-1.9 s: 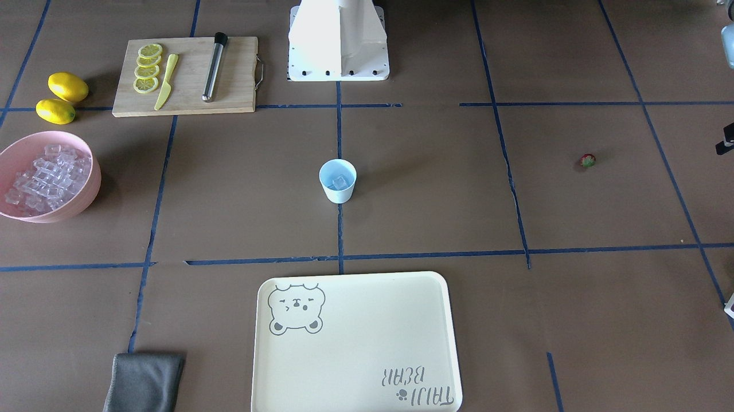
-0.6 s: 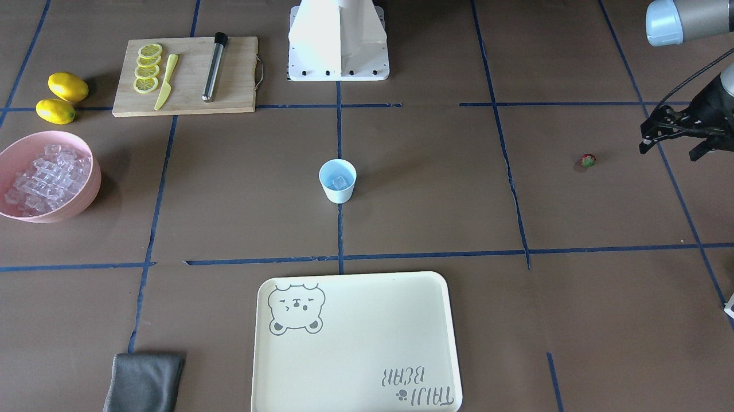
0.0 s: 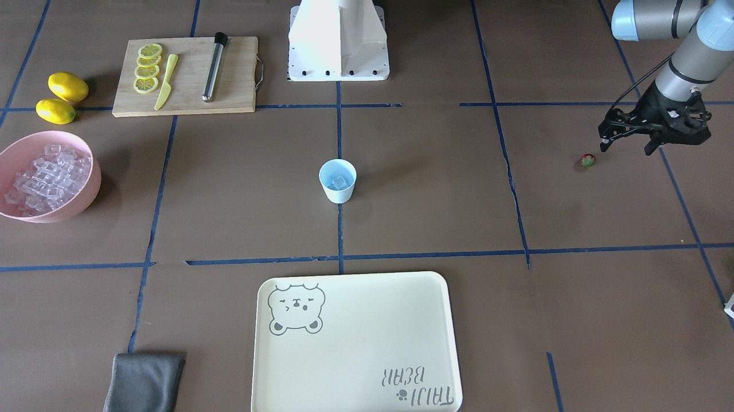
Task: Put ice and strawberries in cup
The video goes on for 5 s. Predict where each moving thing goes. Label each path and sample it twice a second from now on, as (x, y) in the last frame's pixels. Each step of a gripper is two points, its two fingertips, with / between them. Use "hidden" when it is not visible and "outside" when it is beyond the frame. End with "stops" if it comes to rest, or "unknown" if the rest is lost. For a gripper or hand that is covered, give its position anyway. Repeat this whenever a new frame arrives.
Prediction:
red strawberry with green top: (587, 161) (587, 161) (587, 161) (587, 161) (587, 161) (584, 157) (581, 151) (579, 132) (550, 122) (497, 118) (444, 115)
robot's left gripper: (646, 154)/(604, 150) (620, 163)/(583, 160) (611, 162)/(574, 159) (610, 163)/(573, 160) (603, 164)/(575, 161) (591, 163)/(579, 161) (584, 156)/(571, 154) (585, 142)/(572, 139) (570, 119)/(555, 116) (521, 119)/(505, 117) (448, 120)/(432, 119)

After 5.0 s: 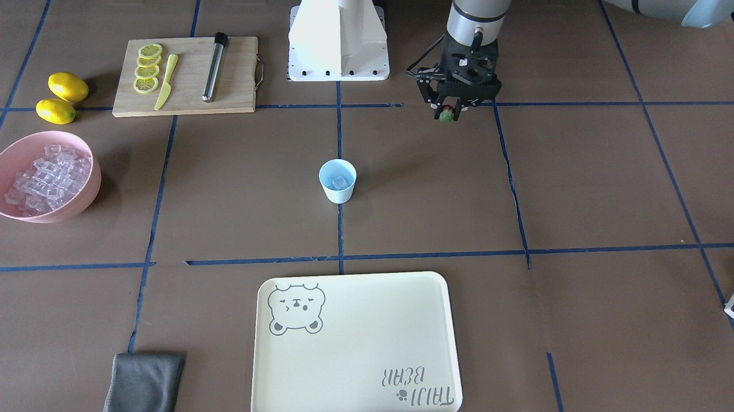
red strawberry with green top: (446, 114) (410, 136) (375, 157) (339, 178) (336, 184) stops
robot's left gripper: (451, 119)/(435, 118) (395, 149)/(380, 149) (353, 178)/(337, 179) (346, 178)/(331, 179) (348, 177)/(326, 177) (357, 173)/(315, 174) (399, 176)/(356, 174) (531, 184)/(484, 174) (666, 184)/(614, 170) outside/(696, 148) outside

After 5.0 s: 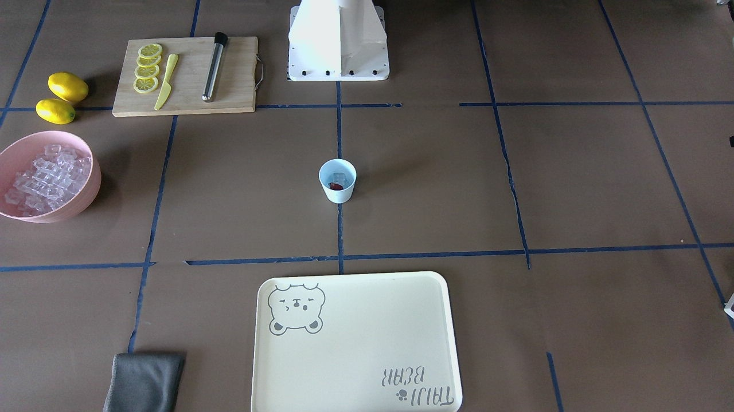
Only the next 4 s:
robot's left gripper: outside/(733, 143) outside stops

